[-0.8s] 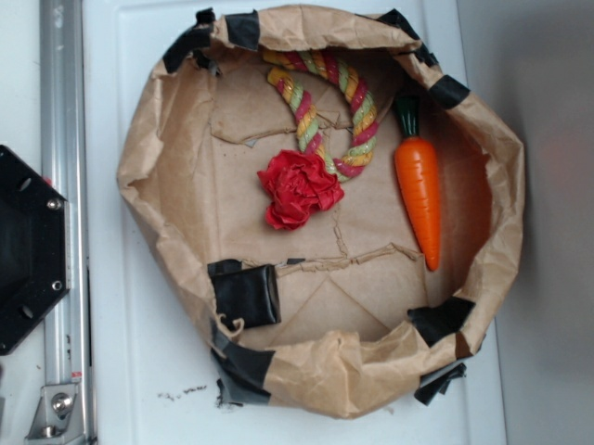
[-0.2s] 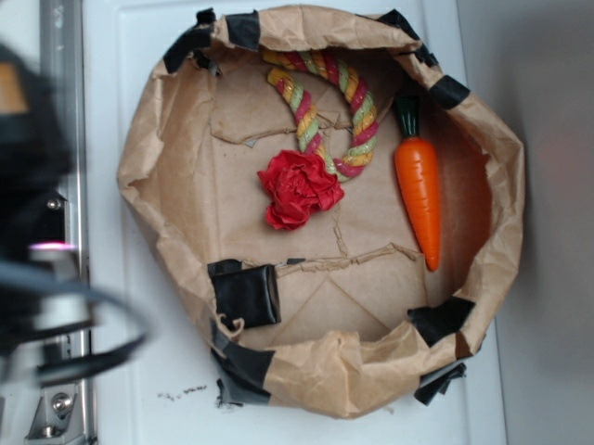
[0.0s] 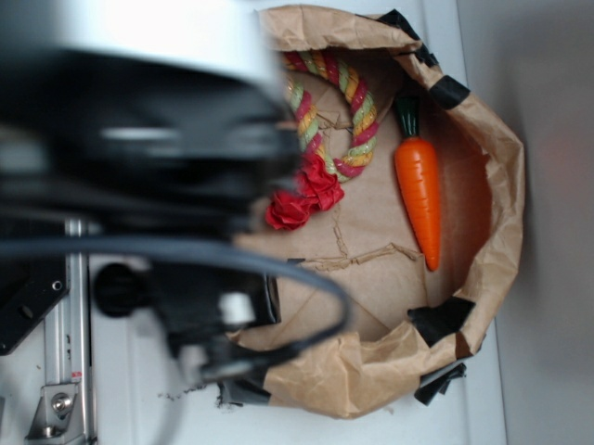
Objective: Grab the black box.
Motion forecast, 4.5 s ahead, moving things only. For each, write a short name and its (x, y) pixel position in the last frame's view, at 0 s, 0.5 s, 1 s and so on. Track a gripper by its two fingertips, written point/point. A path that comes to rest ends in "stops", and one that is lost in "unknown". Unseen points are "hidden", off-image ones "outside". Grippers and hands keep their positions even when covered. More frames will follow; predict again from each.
brown paper bag: (321, 210) (321, 210) (321, 210) (321, 210) (323, 210) (329, 212) (331, 213) (326, 212) (329, 211) (334, 211)
black robot gripper: (162, 158)/(241, 162) (253, 163)/(325, 172) (239, 158)/(312, 161) (239, 169)/(308, 166) (236, 203)/(302, 199) (239, 252)/(303, 249) (243, 264)/(305, 260) (238, 239)/(300, 238) (248, 268)/(309, 268) (254, 289)/(314, 289)

